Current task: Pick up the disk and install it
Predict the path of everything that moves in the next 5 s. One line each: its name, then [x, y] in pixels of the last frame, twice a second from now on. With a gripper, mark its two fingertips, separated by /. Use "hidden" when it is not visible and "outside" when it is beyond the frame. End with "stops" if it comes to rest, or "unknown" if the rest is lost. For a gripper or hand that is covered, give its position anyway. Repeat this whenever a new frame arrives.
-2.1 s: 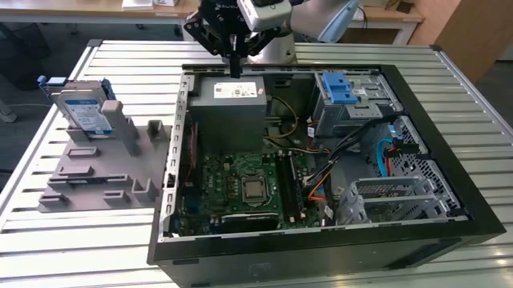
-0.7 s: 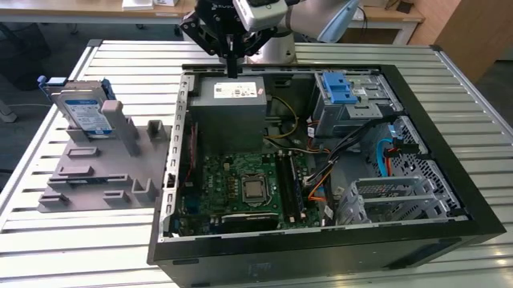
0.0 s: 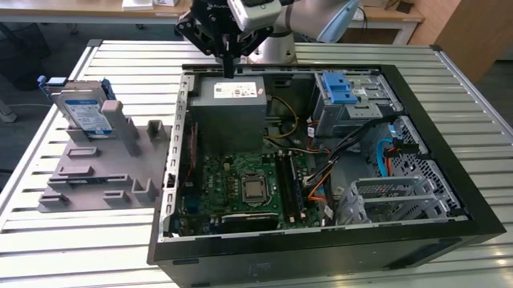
gripper: [231, 76]/[231, 76] [229, 76]/[229, 76] [229, 76]/[229, 76] [228, 77]/[228, 76] [228, 77]/[227, 77] [226, 77]/[226, 77] [225, 77]/[225, 77] [225, 77]/[224, 77] stops

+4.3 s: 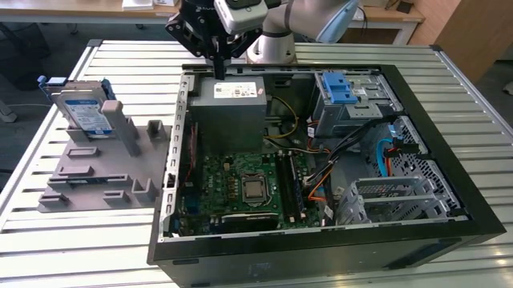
gripper: [223, 78]/[222, 78] [221, 78]/[221, 78] [220, 78]/[220, 78] [219, 78]/[218, 78] [218, 78]/[218, 78] [218, 78]/[218, 78] [215, 78]/[215, 78] [212, 77]/[211, 77] [209, 77]/[208, 77] [207, 77]/[206, 77] [204, 76]/[203, 76]

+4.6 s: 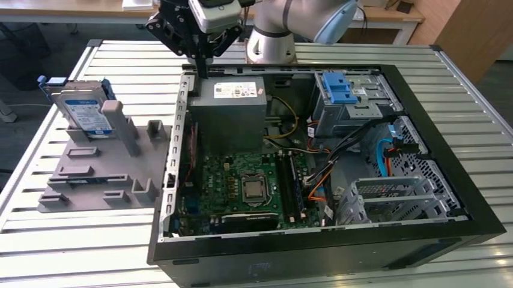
gripper: [206, 77]/[206, 77] [203, 76]/[203, 76] [199, 75]/[198, 75] [194, 73]/[194, 73] [191, 72]/[190, 72] [187, 71]/[187, 71] [183, 71]/[183, 71] [180, 71]/[180, 71] [177, 71]/[177, 70] [174, 70]/[174, 70] [171, 70]/[171, 70]

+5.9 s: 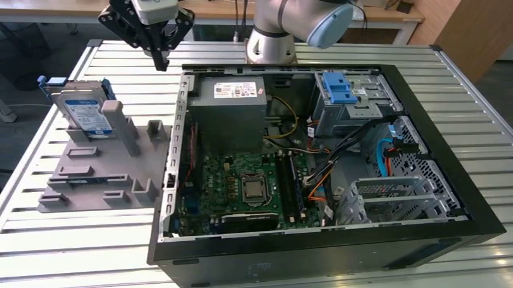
gripper: [166, 70]/[165, 69] [163, 69]/[162, 69] [160, 69]/[160, 69] [158, 68]/[157, 68] [155, 68]/[155, 68] [153, 68]/[153, 68] [151, 67]/[150, 67] [148, 67]/[148, 67] [146, 67]/[146, 67] [144, 67]/[144, 67] [142, 66]/[142, 66]

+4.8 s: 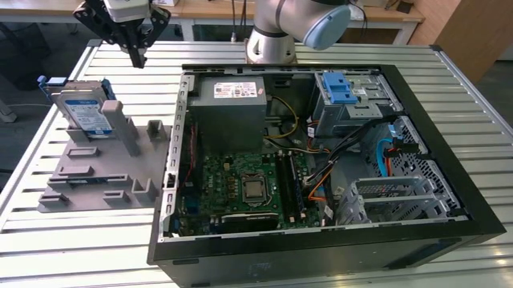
gripper: [143, 67]/[143, 67] [141, 66]/[140, 66] [138, 66]/[138, 66] [135, 65]/[135, 65] [130, 65]/[130, 65] [124, 65]/[124, 65] [123, 65]/[122, 65] [120, 65]/[119, 65] [119, 66]/[118, 66] [116, 66]/[116, 66] [112, 66]/[112, 66]

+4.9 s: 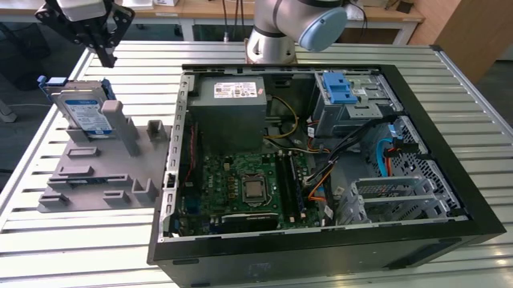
gripper: [113, 66]/[112, 66] [109, 67]/[108, 67] [103, 67]/[103, 67] [99, 68]/[98, 68] [95, 68]/[94, 68] [91, 68]/[91, 68] [88, 69]/[87, 69] [84, 69]/[84, 69] [80, 69]/[80, 69] [76, 70]/[76, 70] [73, 71]/[72, 71]

